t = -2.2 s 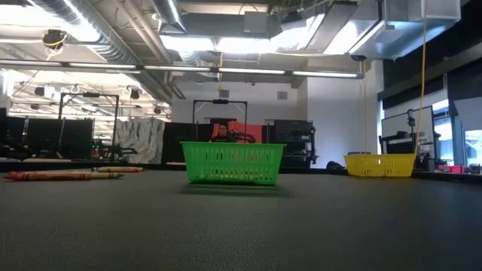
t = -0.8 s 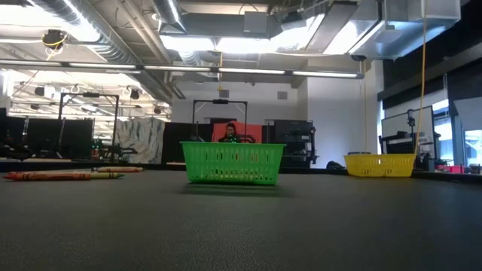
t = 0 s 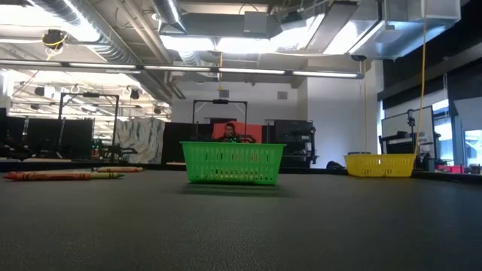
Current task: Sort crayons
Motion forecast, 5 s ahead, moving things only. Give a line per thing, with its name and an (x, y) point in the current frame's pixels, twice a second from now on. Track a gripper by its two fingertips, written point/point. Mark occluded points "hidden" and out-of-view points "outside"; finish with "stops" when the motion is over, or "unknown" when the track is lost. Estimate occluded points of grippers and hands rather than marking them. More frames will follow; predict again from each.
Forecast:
yellow-green crayon: hidden hidden hidden hidden hidden (368, 131) (290, 114) hidden hidden hidden hidden
left gripper: outside outside outside outside outside (188, 41)/(185, 53) (183, 72)/(182, 83) (178, 84)/(177, 94) (176, 80)/(175, 91) (176, 76)/(176, 87) (176, 72)/(177, 84)
right gripper: outside outside outside outside outside (373, 135)/(367, 130) (292, 118)/(288, 114) (250, 114)/(252, 116) outside outside outside

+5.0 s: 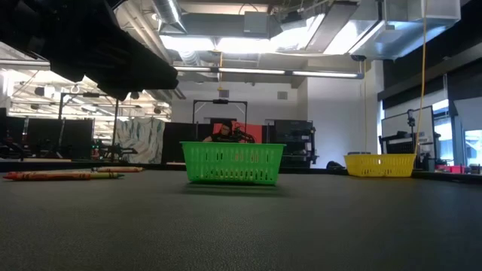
yellow crayon: hidden hidden hidden hidden hidden (389, 106) (291, 103) (258, 129) (249, 142) hidden hidden
left gripper: (176, 72)/(177, 84) (178, 70)/(178, 83) (178, 68)/(178, 81) (178, 68)/(178, 81) (178, 68)/(178, 81) (178, 68)/(178, 81) (179, 67)/(179, 80) (179, 66)/(180, 78) (179, 66)/(180, 78) (180, 64)/(180, 78) (181, 61)/(181, 76)
right gripper: outside outside outside outside outside (374, 103)/(369, 98) (280, 98)/(278, 95) (249, 121)/(253, 124) (252, 125)/(256, 130) (301, 73)/(309, 88) (413, 32)/(432, 65)

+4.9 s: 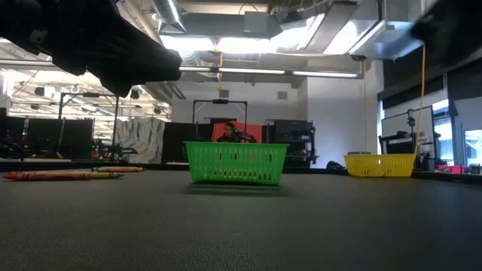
gray crayon: hidden hidden hidden hidden hidden hidden hidden hidden (352, 109) (307, 106) (284, 100)
left gripper: (181, 60)/(180, 76) (184, 63)/(183, 77) (185, 65)/(185, 78) (186, 65)/(185, 78) (186, 64)/(186, 78) (187, 62)/(186, 76) (186, 62)/(185, 76) (185, 62)/(184, 76) (184, 62)/(184, 75) (185, 59)/(184, 68) (189, 63)/(187, 69)
right gripper: (413, 32)/(432, 65) outside outside outside outside outside outside outside (334, 105)/(330, 101) (294, 102)/(291, 98) (274, 97)/(271, 93)

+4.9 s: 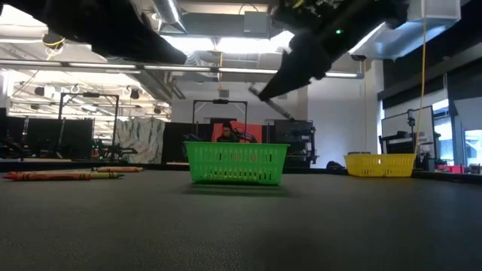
gray crayon: (272, 104) (326, 98) (351, 115) (361, 142) (363, 153) hidden hidden hidden hidden hidden hidden
left gripper: (186, 56)/(185, 62) (200, 82)/(198, 87) (198, 91)/(196, 97) (198, 93)/(195, 99) (198, 93)/(195, 98) (198, 92)/(195, 97) (199, 90)/(196, 96) (202, 82)/(200, 88) (205, 75)/(203, 81) (208, 71)/(206, 77) (208, 71)/(206, 77)
right gripper: (262, 100)/(259, 96) (316, 96)/(313, 93) (343, 114)/(340, 111) (354, 142)/(352, 140) (360, 153)/(357, 151) (359, 136)/(355, 134) (371, 118)/(367, 115) (438, 118)/(433, 115) outside outside outside

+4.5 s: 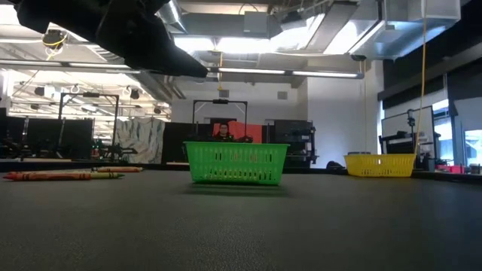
black crayon: hidden hidden hidden hidden (457, 120) (403, 106) (369, 105) (369, 123) (373, 137) (373, 148) hidden
left gripper: (208, 71)/(206, 77) (208, 71)/(206, 77) (208, 70)/(206, 76) (208, 70)/(206, 76) (208, 68)/(205, 75) (208, 67)/(205, 74) (209, 66)/(206, 73) (204, 61)/(201, 68) (192, 53)/(190, 62) stops
right gripper: outside outside outside outside (459, 125)/(453, 120) (399, 108)/(394, 104) (360, 107)/(358, 104) (362, 124)/(360, 121) (367, 137)/(364, 135) (368, 148)/(365, 145) (363, 144)/(360, 142)

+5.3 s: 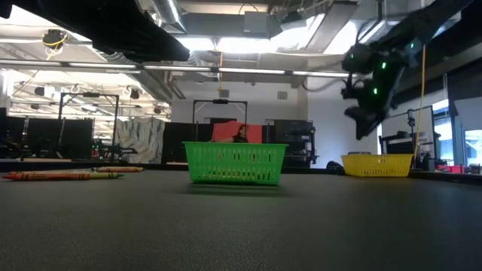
olive-green crayon: hidden hidden hidden hidden hidden hidden hidden hidden (408, 103) (300, 105) (258, 108)
left gripper: (189, 51)/(187, 60) (189, 51)/(187, 60) (190, 50)/(188, 59) (190, 50)/(188, 59) (189, 50)/(187, 59) (189, 50)/(187, 59) (189, 50)/(187, 59) (187, 48)/(186, 57) (182, 42)/(183, 53) (186, 47)/(186, 58) (188, 53)/(188, 64)
right gripper: (360, 139)/(357, 137) (371, 112)/(367, 110) (426, 111)/(419, 108) outside outside outside outside outside (401, 105)/(394, 101) (298, 106)/(294, 102) (256, 109)/(253, 105)

